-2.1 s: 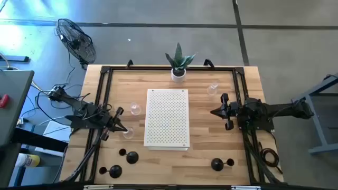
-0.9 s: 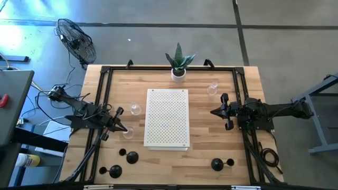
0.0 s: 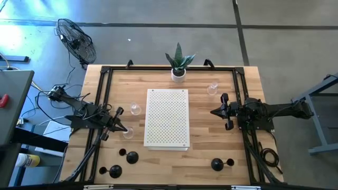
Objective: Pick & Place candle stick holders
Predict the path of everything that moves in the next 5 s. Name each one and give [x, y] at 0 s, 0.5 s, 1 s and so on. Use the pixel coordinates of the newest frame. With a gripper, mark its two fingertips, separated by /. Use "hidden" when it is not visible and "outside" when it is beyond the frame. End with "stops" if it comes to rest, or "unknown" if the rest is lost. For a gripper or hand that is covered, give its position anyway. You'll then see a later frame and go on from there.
robot's left gripper: [127, 132]/[127, 132] [127, 131]/[127, 131] [130, 124]/[130, 124] [121, 105]/[121, 105] [102, 84]/[102, 85] [108, 77]/[107, 86] [107, 68]/[108, 77] [101, 54]/[105, 62] [105, 56]/[111, 63] [106, 57]/[113, 64] [108, 58]/[115, 66]
robot's right gripper: [210, 112]/[210, 112] [210, 112]/[210, 112] [212, 109]/[212, 109] [224, 100]/[224, 100] [234, 73]/[235, 73] [225, 66]/[228, 61] [251, 40]/[260, 35] [240, 54]/[246, 48] [219, 79]/[221, 73] [216, 82]/[219, 76] [210, 89]/[211, 83]

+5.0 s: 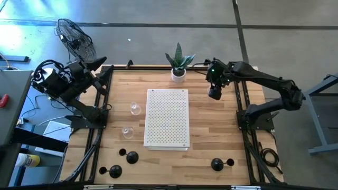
robot's left gripper: [108, 58]/[115, 67] [109, 60]/[117, 68] [110, 61]/[117, 69] [112, 63]/[119, 72] [113, 64]/[120, 73] [114, 66]/[121, 75] [116, 69]/[122, 78] [116, 68]/[122, 78] [116, 69]/[122, 78] [116, 69]/[123, 79] [118, 72]/[124, 81]

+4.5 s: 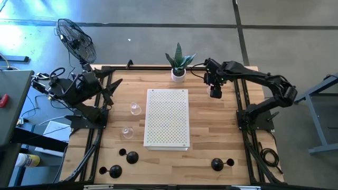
clear glass candlestick holder: [213, 89] [213, 89] [213, 89] [213, 89] [213, 89] [214, 86] [214, 78] [214, 70] [204, 77] [188, 95] [183, 104]
robot's right gripper: [211, 88]/[212, 83] [212, 87]/[213, 81] [214, 91]/[215, 85] [212, 89]/[213, 83] [212, 89]/[213, 84] [214, 90]/[215, 85] [216, 88]/[216, 87] [219, 73]/[219, 73] [211, 67]/[211, 66] [191, 93]/[190, 92] [189, 104]/[188, 103]

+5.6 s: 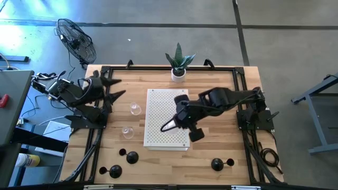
clear glass candlestick holder: [172, 126] [166, 126] [166, 133] [172, 132] [171, 133] [170, 132] [169, 132] [169, 132] hidden hidden [169, 132]
robot's left gripper: [122, 81]/[126, 91] [126, 94]/[127, 105] stops
robot's right gripper: [178, 124]/[178, 123] [171, 123]/[171, 121] [170, 130]/[170, 129] [176, 130]/[176, 129] [174, 132]/[174, 130] [173, 133]/[173, 130] [170, 135]/[170, 129] [168, 136]/[168, 130] [165, 138]/[165, 132] [156, 140]/[154, 134] [158, 143]/[157, 136]

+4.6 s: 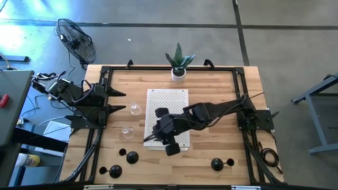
robot's left gripper: [127, 95]/[126, 106] [127, 95]/[126, 106] [128, 113]/[125, 123] [122, 147]/[115, 155] [121, 140]/[116, 149] [119, 145]/[113, 155] [122, 149]/[117, 158] [127, 153]/[122, 162] [128, 151]/[123, 161] [126, 151]/[122, 160] [123, 148]/[119, 158]
robot's right gripper: [155, 140]/[153, 134] [163, 145]/[162, 137] [182, 139]/[181, 131] [182, 137]/[182, 130] [181, 138]/[180, 131] [181, 140]/[181, 133] [181, 139]/[180, 132] [181, 140]/[180, 132] [181, 140]/[180, 132] stops

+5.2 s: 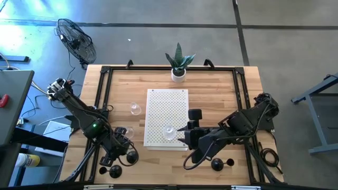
black candlestick holder: [129, 156] [129, 156] [129, 156] [129, 156] [131, 155] [133, 152] stops
robot's left gripper: [123, 148]/[119, 158] [126, 146]/[122, 156] [129, 147]/[125, 157] [131, 147]/[126, 157] [130, 148]/[127, 154] [131, 152]/[131, 153] [131, 153]/[131, 153] [128, 152]/[128, 152] [128, 147]/[126, 153] [133, 142]/[130, 153] [138, 141]/[134, 152]

